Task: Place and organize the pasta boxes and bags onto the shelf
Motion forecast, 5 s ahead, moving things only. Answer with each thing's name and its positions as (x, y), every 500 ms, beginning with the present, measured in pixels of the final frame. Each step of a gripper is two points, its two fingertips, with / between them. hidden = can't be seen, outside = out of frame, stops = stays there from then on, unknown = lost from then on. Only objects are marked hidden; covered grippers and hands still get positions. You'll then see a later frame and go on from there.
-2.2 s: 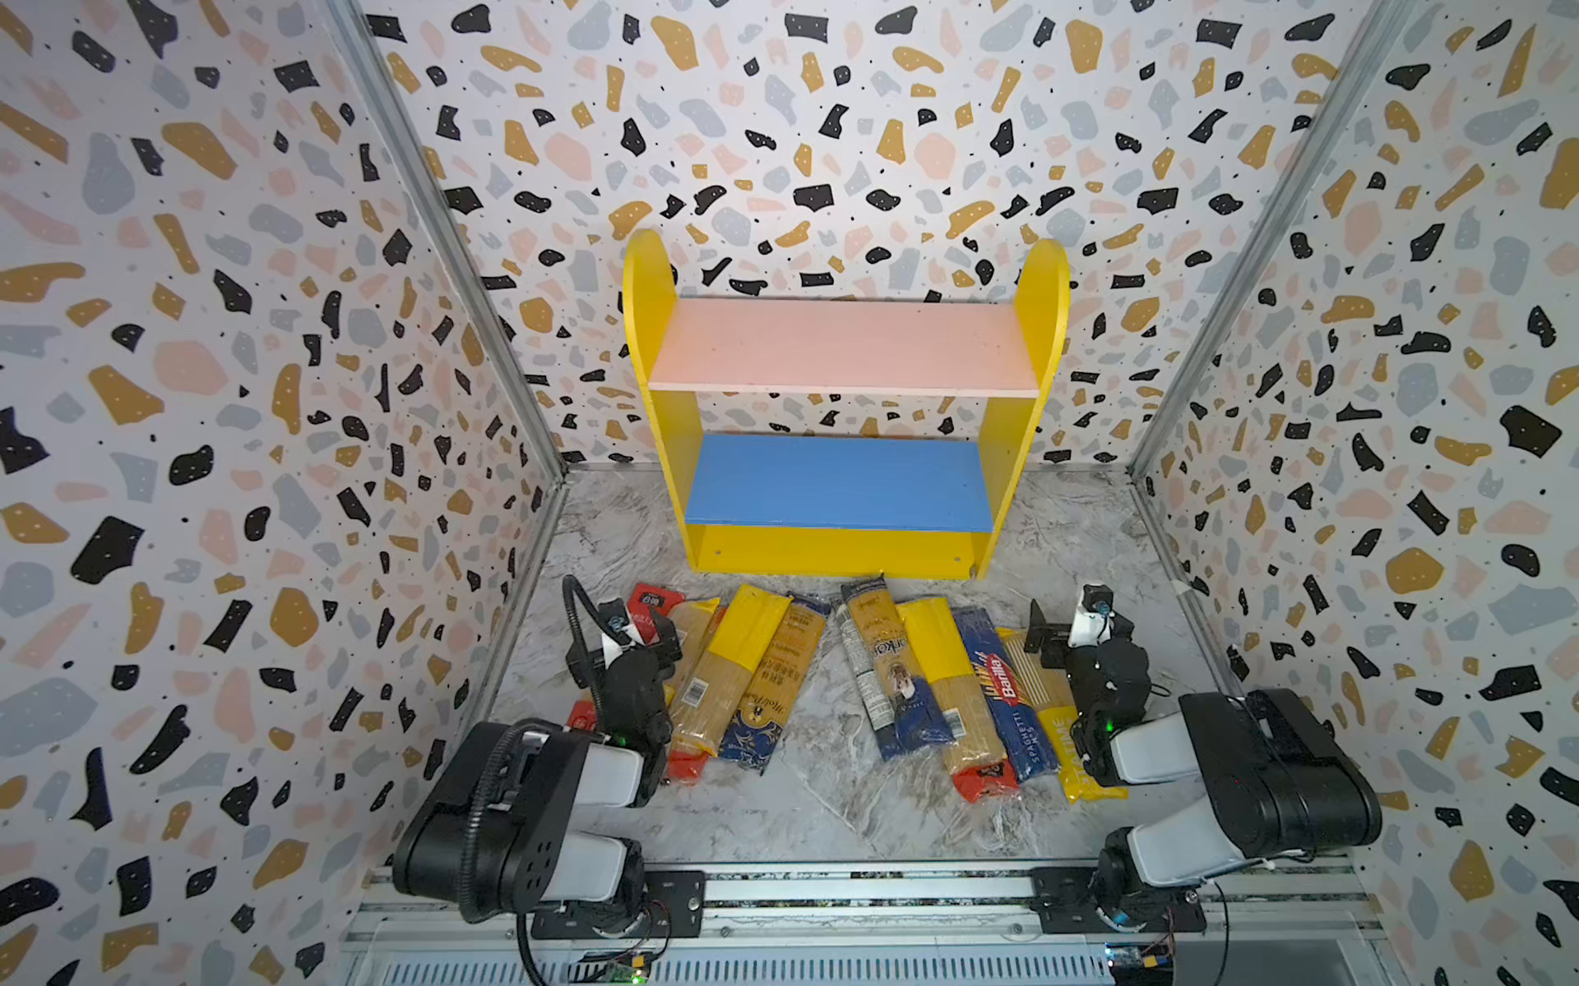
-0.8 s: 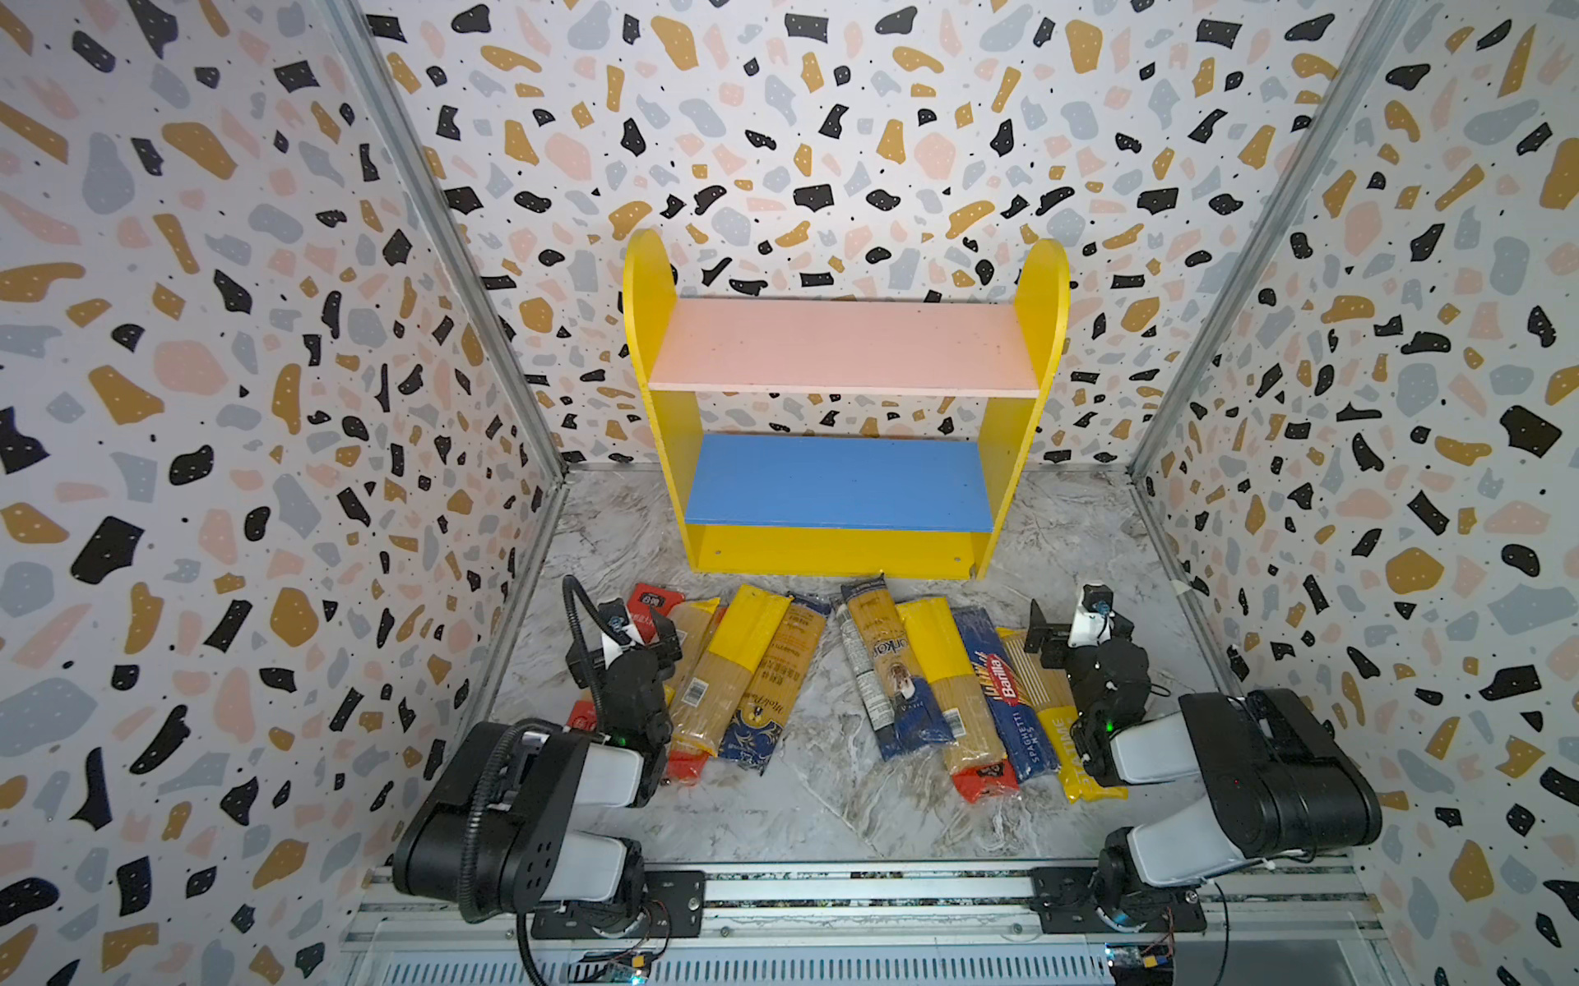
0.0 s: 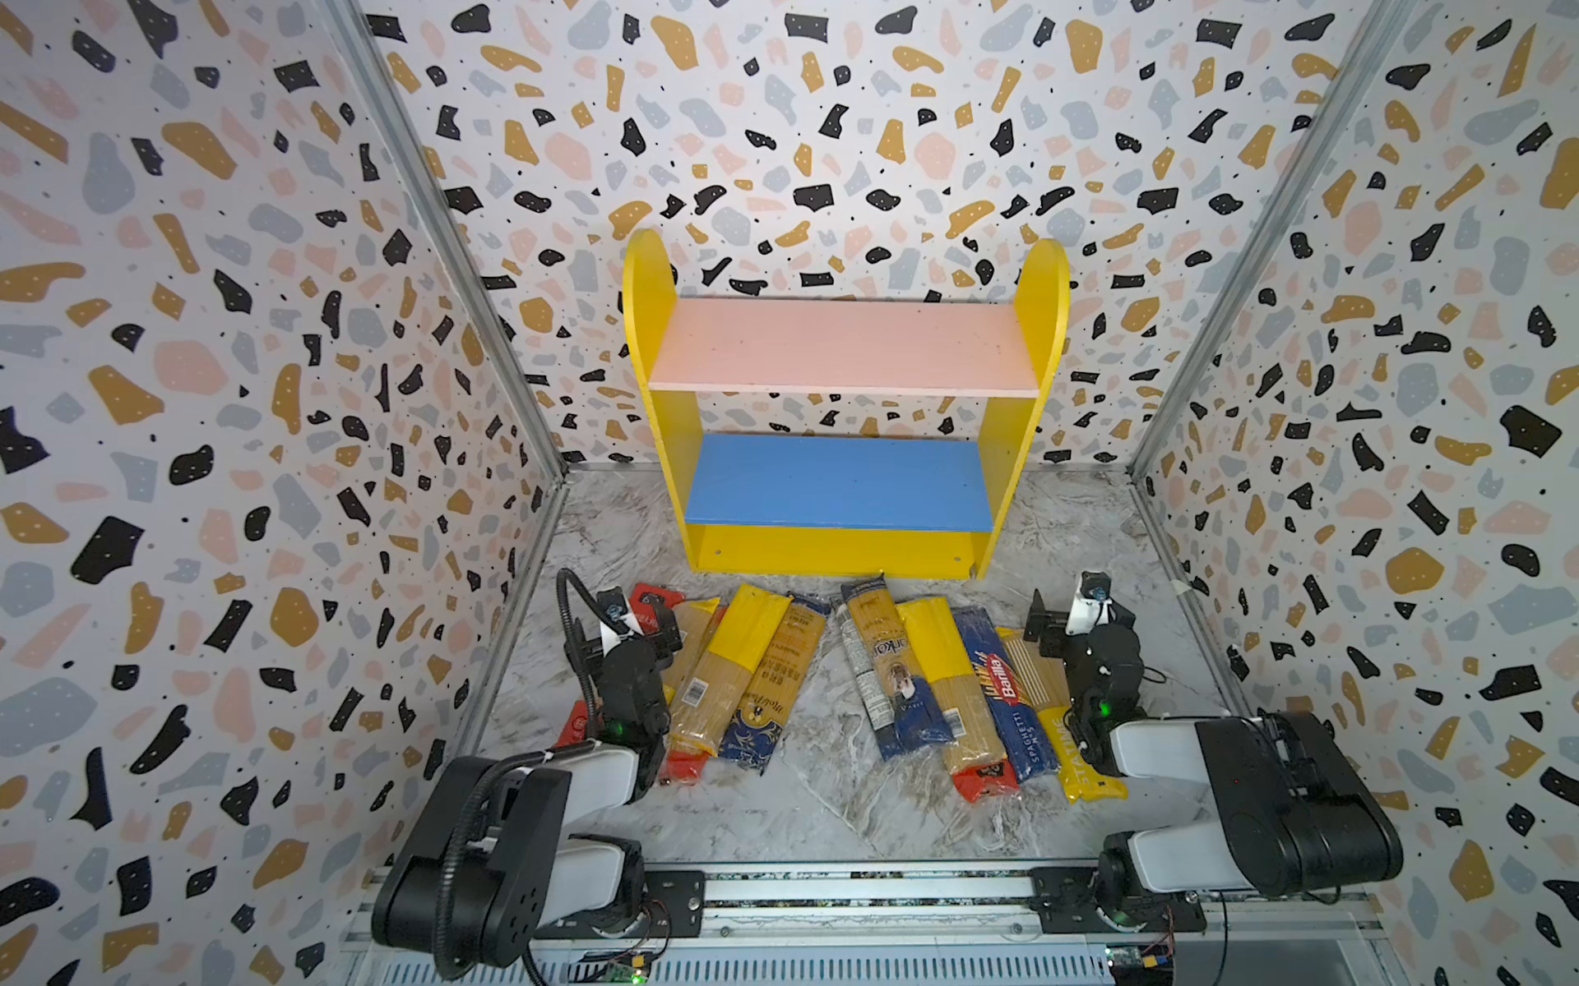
spaghetti bag with dark blue ends: (896, 661) (896, 661) (896, 661) (896, 661) (896, 661) (890, 661) (889, 665) (892, 668) (893, 668) (905, 626) (920, 563)
robot's left gripper: (583, 623)/(647, 602) (631, 595)/(698, 583) (695, 615)/(767, 615) (704, 639)/(775, 644) (711, 647)/(780, 652) stops
robot's right gripper: (1041, 591)/(1104, 596) (1010, 567)/(1074, 571) (939, 629)/(998, 619) (885, 693)/(936, 674) (884, 706)/(928, 688) (878, 704)/(907, 692) (883, 707)/(907, 698) (891, 714)/(909, 708) (895, 706)/(911, 700) (907, 686)/(923, 681) (927, 632)/(944, 625)

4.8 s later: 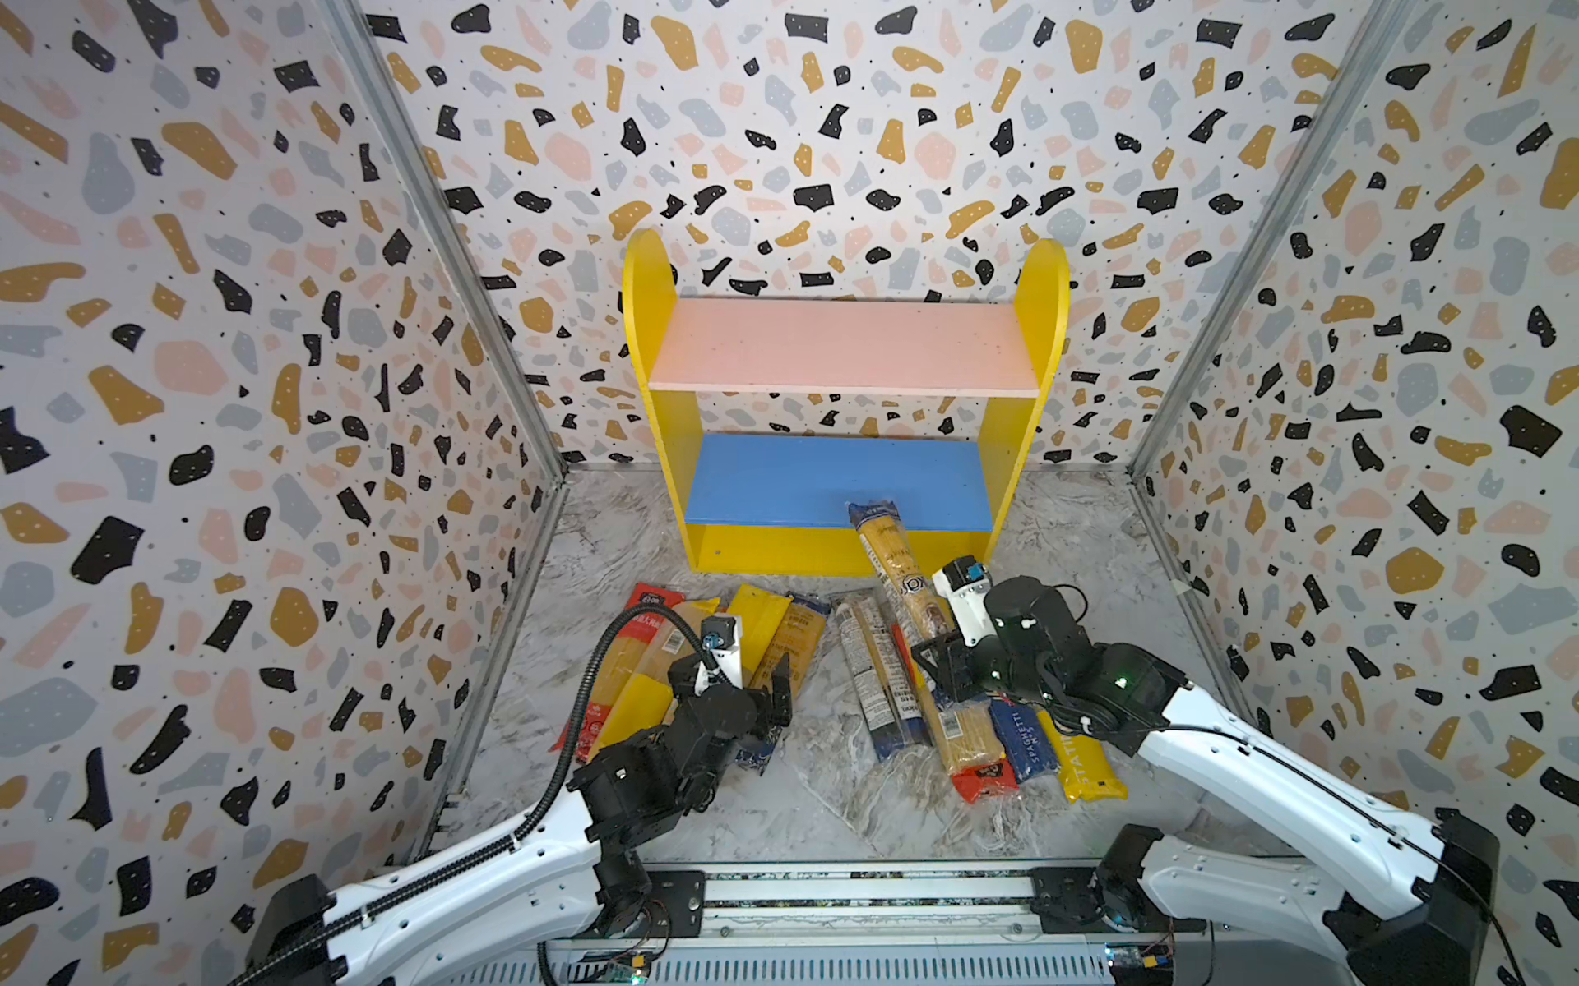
spaghetti bag with dark blue ends: (913, 601) (930, 506) (923, 384) (961, 283) (995, 263) (1017, 279) (1024, 279) (1002, 340) stops
robot's right gripper: (917, 648)/(934, 641) (937, 579)/(956, 570) (927, 449)/(951, 440) (936, 316)/(962, 309) (988, 327)/(1012, 322) (1006, 341)/(1030, 337) (1011, 339)/(1035, 336) (993, 333)/(1035, 328) (989, 332)/(1037, 326) (1015, 332)/(1074, 326) (986, 495)/(1043, 485)

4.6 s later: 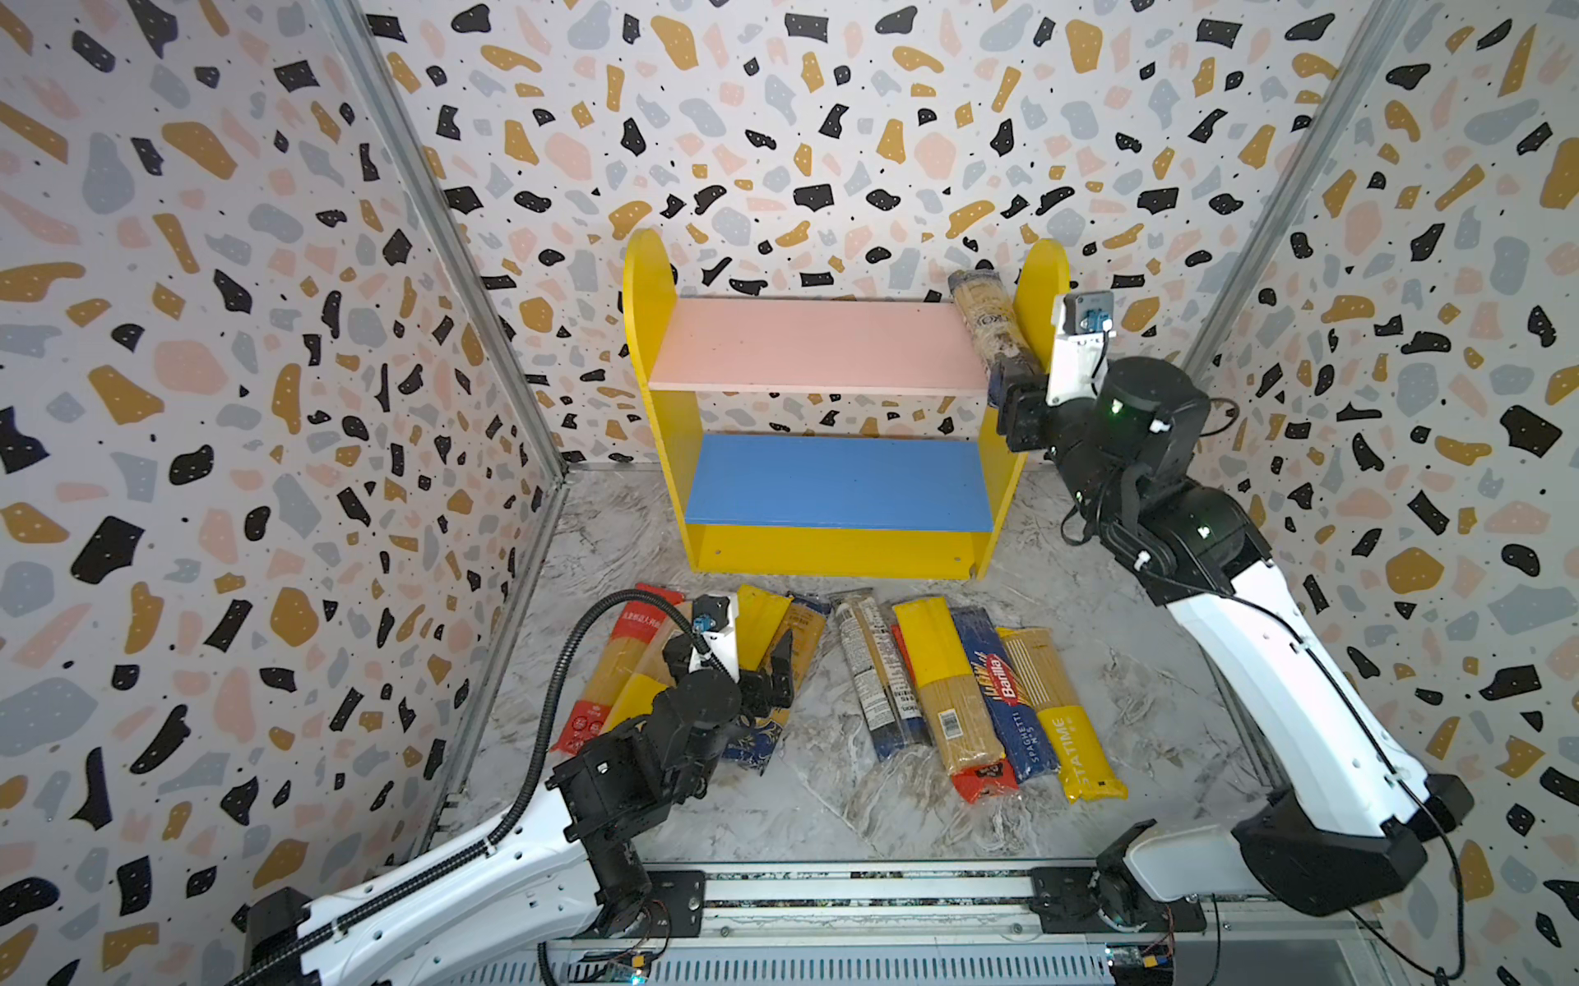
robot's left gripper: (717, 625)/(788, 632) (715, 640)/(784, 645) (723, 654)/(791, 658) (745, 656)/(810, 664) (758, 657)/(823, 669) (758, 657)/(823, 670) (753, 653)/(818, 665) (748, 654)/(814, 665) (744, 655)/(811, 666) (743, 654)/(810, 665) (745, 638)/(814, 648)
robot's right gripper: (1007, 363)/(1066, 356) (986, 524)/(1041, 513) (951, 645)/(1005, 633) (940, 711)/(993, 700) (929, 722)/(981, 710) (928, 716)/(979, 707) (932, 712)/(967, 705) (929, 708)/(956, 704) (942, 727)/(968, 721) (954, 709)/(980, 702) (952, 701)/(976, 692)

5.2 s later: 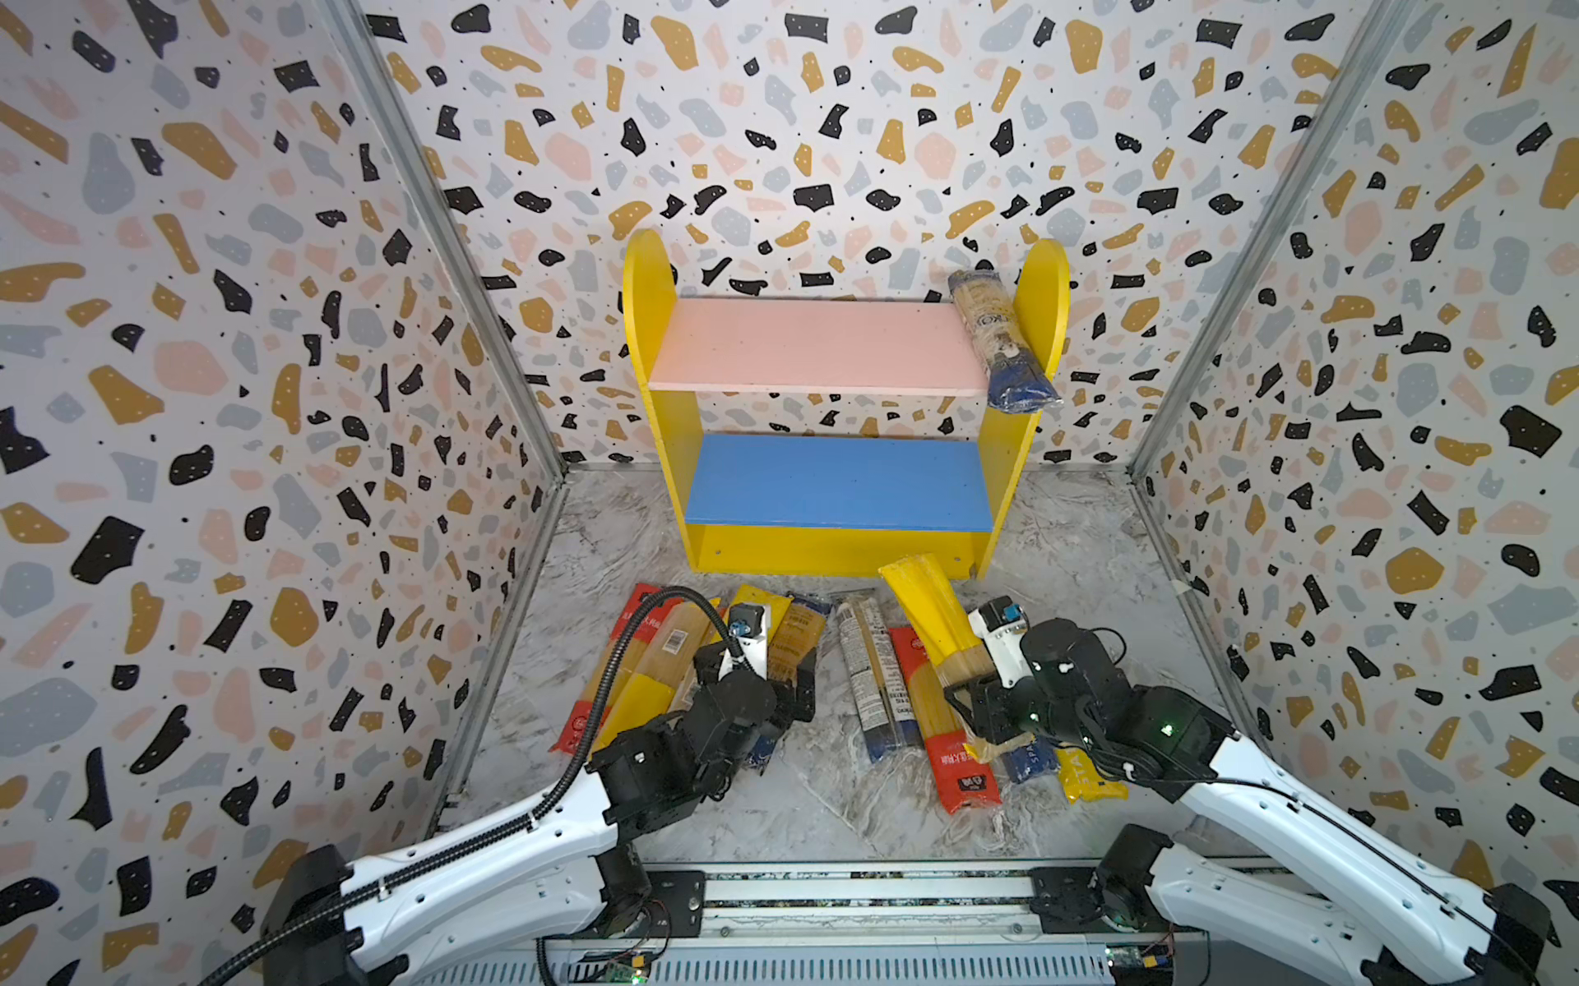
yellow spaghetti bag: (955, 658) (939, 604) (903, 493) (860, 368) (844, 266) (965, 246) (954, 263) (952, 267) (948, 278) (931, 316) (925, 328)
robot's left gripper: (744, 639)/(812, 650) (743, 638)/(812, 650) (727, 633)/(797, 643) (713, 625)/(785, 633) stops
robot's right gripper: (949, 690)/(973, 680) (945, 659)/(968, 644) (903, 530)/(929, 511) (869, 435)/(901, 416) (853, 330)/(888, 313) (944, 294)/(979, 287) (934, 315)/(965, 310) (931, 316)/(962, 312) (927, 317)/(957, 314) (906, 320)/(962, 314) (887, 316)/(946, 304)

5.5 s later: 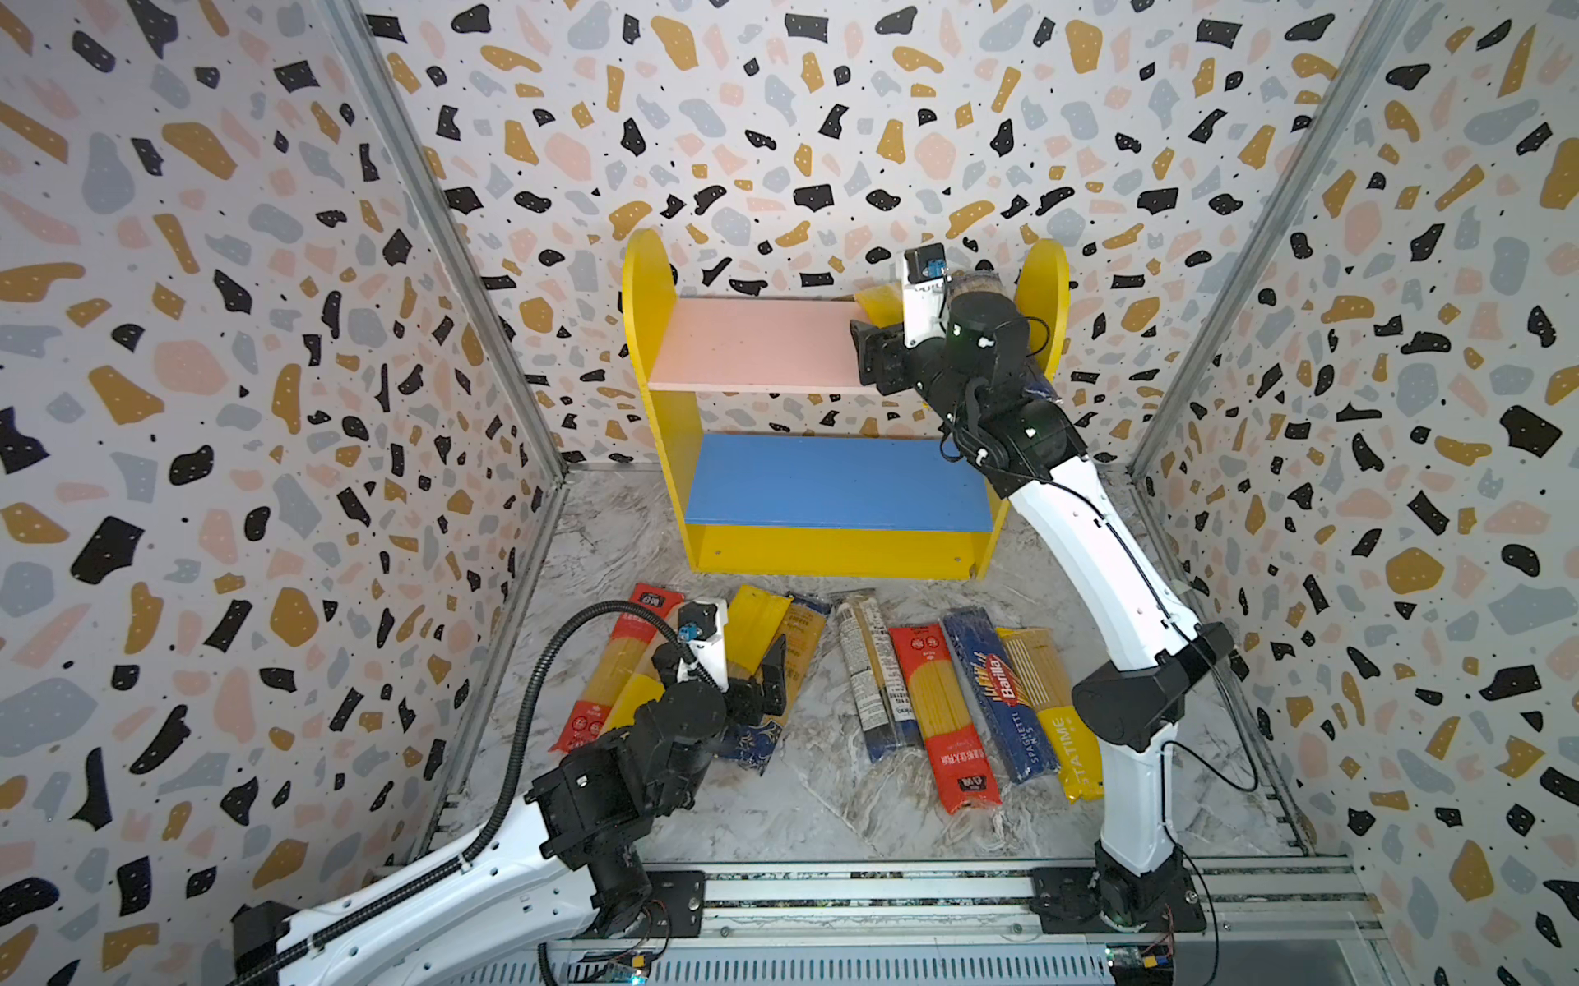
robot's left gripper: (710, 629)/(781, 636) (707, 632)/(778, 639) (705, 632)/(776, 638) (703, 633)/(775, 639) (699, 633)/(772, 638) (703, 634)/(774, 640) (699, 634)/(771, 640) (687, 635)/(760, 633) (768, 655)/(835, 663) (785, 683)/(851, 689) (776, 679)/(839, 682)
robot's right gripper: (853, 325)/(909, 310) (844, 339)/(896, 326) (863, 328)/(916, 319) (827, 348)/(881, 333) (833, 349)/(886, 337) (862, 336)/(917, 329) (842, 353)/(898, 339) (906, 365)/(984, 339) (1023, 519)/(1101, 513) (1036, 561)/(1113, 558) (1011, 563)/(1083, 559)

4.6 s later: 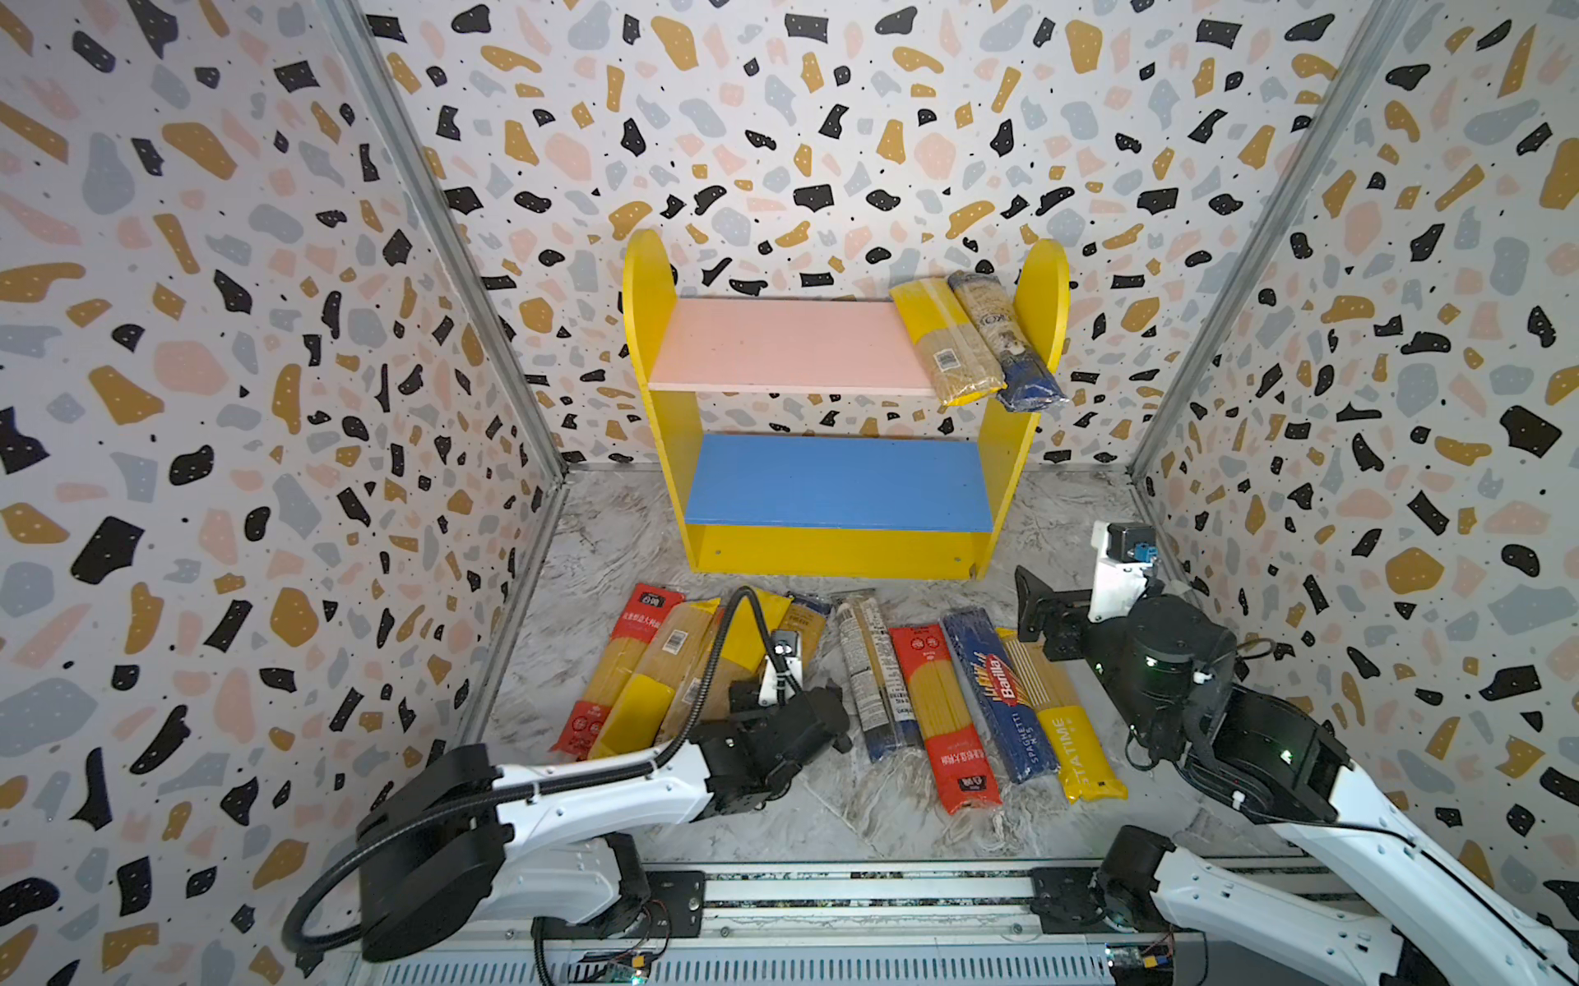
clear spaghetti bag with white label: (876, 675) (875, 675) (874, 675) (873, 675) (871, 673) (869, 671) (866, 666) (847, 674) (817, 627) (782, 565) (807, 460)
robot's left gripper: (762, 679)/(827, 681) (808, 685)/(871, 693) (858, 697)/(916, 708) (838, 706)/(884, 712) (824, 701)/(884, 712) (834, 702)/(894, 714) (864, 693)/(873, 694) (834, 705)/(847, 707) (807, 663)/(821, 666) (761, 608)/(778, 611) (776, 519)/(795, 522)
robot's right gripper: (1021, 568)/(1095, 562) (1016, 563)/(1087, 561) (1028, 570)/(1097, 569) (1029, 575)/(1097, 574) (1020, 580)/(1086, 577) (1015, 582)/(1082, 578) (1011, 584)/(1078, 579) (1003, 586)/(1068, 580) (1008, 560)/(1074, 552) (1001, 555)/(1065, 546) (1004, 542)/(1068, 533)

